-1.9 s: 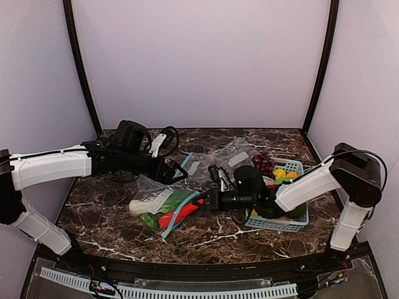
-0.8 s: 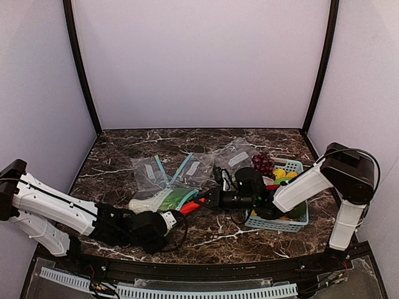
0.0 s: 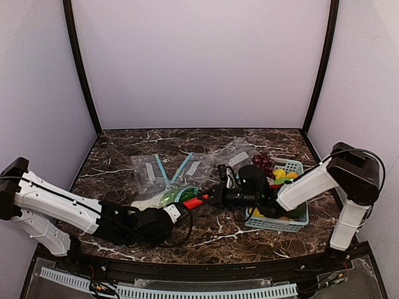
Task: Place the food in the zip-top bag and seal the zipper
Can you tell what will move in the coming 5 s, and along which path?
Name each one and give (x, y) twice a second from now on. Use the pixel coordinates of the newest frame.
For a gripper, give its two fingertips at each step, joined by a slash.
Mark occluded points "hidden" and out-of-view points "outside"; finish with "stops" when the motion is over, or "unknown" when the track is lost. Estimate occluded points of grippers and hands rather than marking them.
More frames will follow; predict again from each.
clear zip-top bag with blue zipper: (161, 207) (159, 208) (158, 209) (158, 208) (160, 209) (168, 212) (176, 217) (180, 218) (181, 219) (175, 220) (169, 222)
green and white bok choy: (162, 200) (161, 200) (159, 200) (159, 201) (161, 203) (167, 207) (178, 210) (182, 212) (185, 215) (179, 218) (174, 221)
red-orange toy carrot: (177, 211) (173, 211) (170, 212) (169, 212) (169, 213) (176, 216) (187, 217) (191, 211) (188, 205) (179, 208) (169, 211)
robot's left gripper: (166, 222)/(166, 222) (173, 208)/(173, 209) (175, 208)/(175, 209) (177, 205)/(177, 205) (176, 199)/(176, 199) (179, 194)/(179, 194) (179, 201)/(179, 202) (180, 203)/(180, 203) (185, 199)/(185, 200) stops
robot's right gripper: (199, 196)/(201, 197) (194, 189)/(196, 190) (188, 195)/(190, 196) (186, 196)/(188, 197) (185, 194)/(186, 195) (193, 193)/(199, 197) (210, 194)/(211, 195) (219, 179)/(220, 180) (211, 182)/(212, 183) (196, 186)/(197, 187) (185, 191)/(186, 192)

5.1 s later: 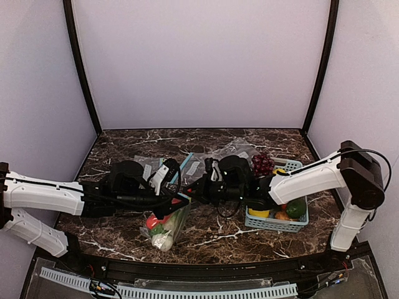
clear zip-top bag with blue zipper: (168, 222) (172, 220) (176, 217) (178, 213) (175, 214) (172, 216) (170, 219) (169, 221) (168, 220) (167, 221) (173, 211)
green and white bok choy: (173, 222) (177, 220) (180, 217) (181, 213) (179, 214) (176, 215) (174, 217) (172, 218) (172, 218) (171, 218) (177, 204)
red-orange toy carrot: (168, 211) (168, 212) (170, 207) (171, 203) (170, 203) (169, 203) (168, 204) (165, 207) (163, 207) (161, 208) (165, 202)
robot's left gripper: (188, 200)/(188, 200) (193, 202)/(193, 202) (198, 200)/(198, 200) (196, 198)/(196, 198) (184, 199)/(184, 199) (180, 199)/(180, 199) (179, 201)/(179, 201) (175, 200)/(175, 200) (174, 201)/(174, 201) (175, 200)/(175, 200) (174, 198)/(182, 206)
robot's right gripper: (184, 191)/(185, 192) (185, 192)/(186, 193) (188, 186)/(189, 187) (189, 182)/(191, 183) (190, 193)/(211, 196) (201, 192)/(221, 198) (189, 199)/(201, 206) (184, 199)/(196, 208) (177, 195)/(188, 207) (173, 194)/(179, 202) (175, 195)/(176, 195)

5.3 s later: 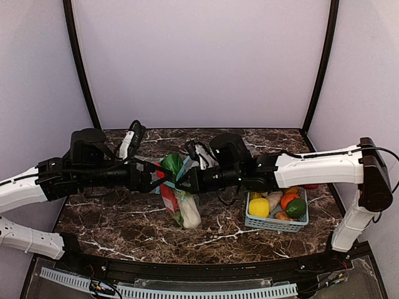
clear zip-top bag with blue zipper: (179, 201) (194, 217) (195, 219) (196, 220) (197, 220) (199, 219) (200, 221) (201, 223) (202, 226) (200, 228) (199, 230)
green and white bok choy: (182, 191) (193, 204) (194, 206) (196, 208) (198, 208) (200, 208) (203, 210) (204, 212) (206, 215) (204, 217) (203, 219)
red-orange toy carrot: (168, 195) (182, 214) (183, 217) (184, 218) (185, 216) (187, 215) (188, 215) (190, 216) (191, 217) (189, 221) (187, 224)
robot's left gripper: (155, 168)/(171, 173) (143, 179)/(159, 174) (161, 186)/(167, 183) (160, 193)/(166, 189) (163, 196)/(168, 194) (168, 197)/(174, 194) (172, 195)/(179, 190) (175, 194)/(183, 188) (178, 196)/(184, 190) (181, 192)/(186, 187) (184, 194)/(186, 193)
robot's right gripper: (176, 186)/(176, 186) (197, 206)/(197, 206) (200, 207)/(200, 207) (202, 207)/(202, 207) (203, 206)/(203, 206) (204, 206)/(204, 206) (204, 207)/(204, 207) (204, 210)/(204, 210) (203, 213)/(203, 213) (203, 216)/(203, 216) (203, 217)/(203, 217)

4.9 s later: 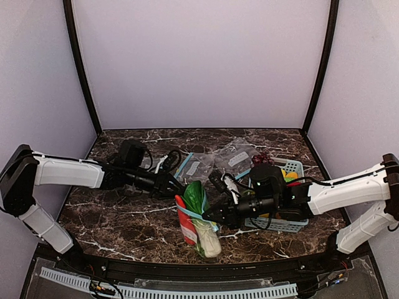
clear zip-top bag with blue zipper: (198, 229) (197, 226) (193, 220) (193, 219) (193, 218) (194, 217) stops
green and white bok choy: (203, 219) (200, 215) (195, 209) (193, 208) (194, 209) (195, 211) (198, 211) (200, 211) (201, 212) (199, 214) (197, 214)
red-orange toy carrot: (186, 224) (186, 221) (183, 216) (182, 215) (182, 216) (183, 216) (184, 215) (185, 215) (187, 215) (188, 220) (186, 220)
robot's left gripper: (184, 195)/(186, 193) (181, 183)/(181, 183) (177, 182)/(177, 182) (175, 183)/(175, 183) (175, 184)/(175, 184) (174, 185)/(175, 185) (165, 186)/(174, 184) (172, 186)/(183, 180) (175, 185)/(178, 183) (179, 182)/(180, 182) (180, 181)/(180, 181)
robot's right gripper: (203, 217)/(203, 217) (205, 197)/(213, 191) (189, 189)/(207, 181) (177, 197)/(198, 183) (174, 201)/(193, 184) (184, 194)/(185, 193) (197, 193)/(198, 193) (197, 194)/(198, 194) (196, 195)/(197, 194) (191, 202)/(192, 201) (189, 200)/(190, 199)

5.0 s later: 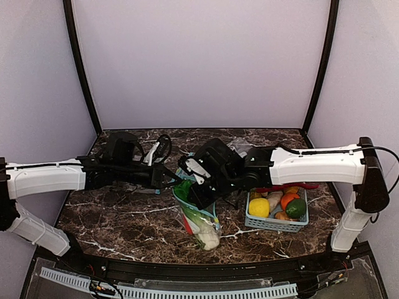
clear zip-top bag with blue zipper: (197, 217) (194, 217) (192, 218) (189, 219) (187, 216) (184, 214) (185, 215) (186, 217) (191, 222) (197, 228) (199, 231)
green and white bok choy: (198, 214) (194, 216) (191, 217) (188, 218) (187, 214) (186, 211) (187, 212) (188, 212) (194, 216) (200, 221) (201, 225)
red-orange toy carrot: (186, 220) (185, 221) (182, 224) (177, 227) (176, 225) (175, 223) (175, 223) (176, 224) (182, 228) (188, 234) (190, 236)
robot's left gripper: (181, 181)/(181, 181) (179, 181)/(179, 181) (176, 180)/(176, 180) (176, 180)/(176, 180) (172, 178)/(172, 178) (168, 177)/(168, 177) (166, 177)/(166, 177) (145, 164)/(158, 166) (184, 182)/(189, 191) (207, 195)/(204, 204) (214, 207)/(211, 214)
robot's right gripper: (189, 199)/(190, 199) (182, 204)/(183, 203) (180, 203)/(181, 203) (178, 205)/(183, 203) (192, 199)/(208, 191) (202, 228)/(214, 218) (205, 217)/(206, 217) (204, 217)/(204, 217) (204, 217)/(204, 217) (207, 216)/(207, 216) (208, 219)/(208, 219)

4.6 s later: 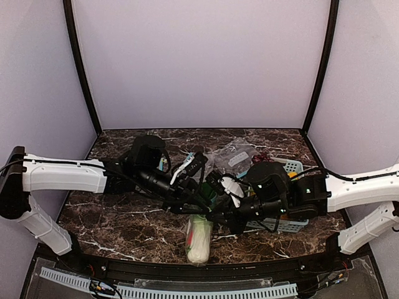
clear zip-top bag with blue zipper: (199, 230) (198, 232) (199, 234) (200, 235) (201, 233) (202, 228) (205, 228) (206, 231) (207, 235) (197, 231) (188, 226)
green and white bok choy: (201, 223) (200, 225) (201, 229) (201, 233) (201, 232) (201, 229) (204, 224) (207, 225) (207, 232) (198, 230) (188, 225)
red-orange toy carrot: (190, 235) (190, 237) (191, 240) (193, 245) (195, 246) (196, 242) (198, 238) (198, 239) (199, 242) (195, 244) (189, 240)
robot's left gripper: (211, 204)/(208, 212) (214, 208)/(211, 215) (215, 209)/(212, 216) (214, 210)/(213, 212) (209, 209)/(208, 210) (195, 209)/(195, 209) (189, 201)/(189, 213) (207, 188)/(204, 202) (215, 205)/(213, 211) (207, 209)/(207, 209) (199, 204)/(199, 204)
robot's right gripper: (207, 217)/(207, 217) (208, 220)/(208, 220) (209, 221)/(209, 221) (214, 218)/(214, 218) (217, 213)/(218, 213) (223, 205)/(224, 205) (217, 208)/(217, 208) (213, 215)/(213, 214) (215, 216)/(215, 216) (213, 215)/(217, 210) (195, 219)/(203, 207)

